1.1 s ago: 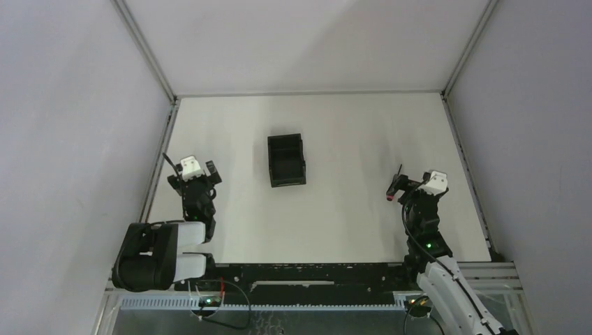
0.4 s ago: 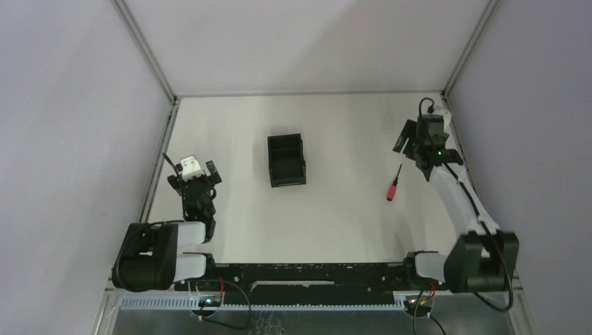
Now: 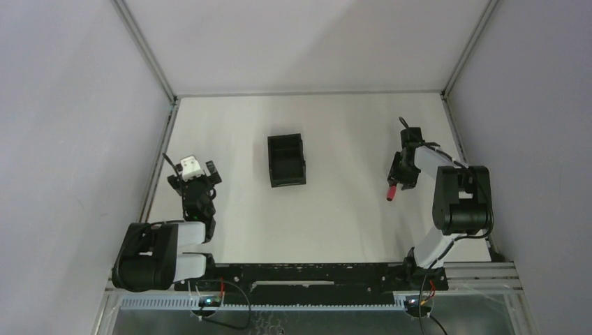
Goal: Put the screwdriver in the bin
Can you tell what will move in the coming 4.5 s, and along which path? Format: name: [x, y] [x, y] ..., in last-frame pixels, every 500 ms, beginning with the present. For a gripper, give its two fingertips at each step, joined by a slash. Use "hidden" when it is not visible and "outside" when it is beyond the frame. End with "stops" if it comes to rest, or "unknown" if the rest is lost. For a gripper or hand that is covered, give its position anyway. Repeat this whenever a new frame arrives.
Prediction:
red-handled screwdriver: [394, 184] [401, 160] [381, 135] [281, 133] [283, 154] [288, 164] stops
right gripper: [389, 185]/[403, 189] [398, 158]/[404, 159] [379, 134]/[385, 134] [278, 135]/[285, 133] [281, 156]/[287, 152] [283, 157]/[291, 154] [306, 146]/[320, 145] [358, 163]/[373, 166] [383, 180]/[396, 187] [382, 178]/[395, 184]

